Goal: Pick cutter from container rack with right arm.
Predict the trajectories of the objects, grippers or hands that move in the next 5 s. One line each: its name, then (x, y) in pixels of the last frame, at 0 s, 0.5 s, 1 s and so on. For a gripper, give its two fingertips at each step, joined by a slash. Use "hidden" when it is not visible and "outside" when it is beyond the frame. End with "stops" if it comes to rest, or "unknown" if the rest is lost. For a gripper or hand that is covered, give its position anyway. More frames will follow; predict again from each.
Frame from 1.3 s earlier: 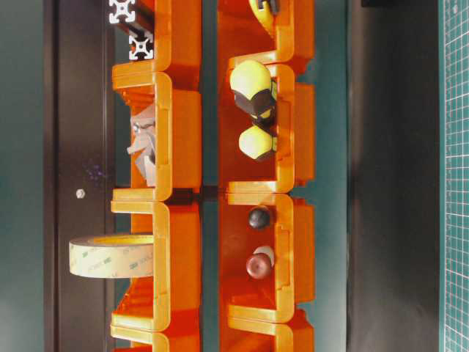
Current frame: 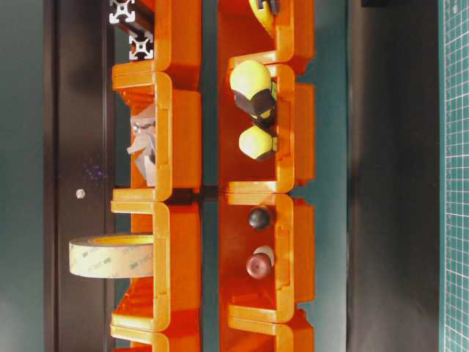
yellow utility knife: (265, 12) (265, 12) (265, 12) (265, 12) (264, 13) (254, 14) (201, 13) (112, 12) (126, 60) (280, 166) (395, 222)
black robot gripper: outside outside outside outside outside (260, 10)/(243, 12) (210, 7)/(193, 6) outside outside (268, 164)/(239, 173) (410, 227)/(379, 236)

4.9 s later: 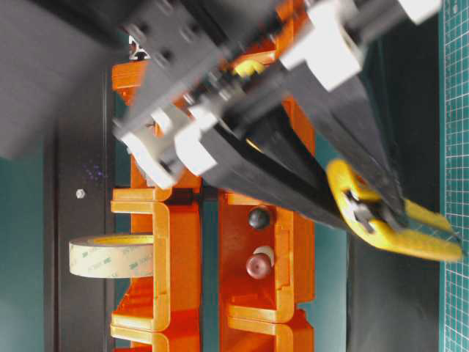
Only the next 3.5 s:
yellow utility knife: (388, 219) (426, 235) (452, 201) (468, 141) hidden hidden hidden hidden
black robot gripper: (402, 224)/(372, 233) (441, 241)/(409, 249) (468, 213)/(435, 233) (468, 150)/(435, 204) (468, 66)/(468, 141) outside outside outside

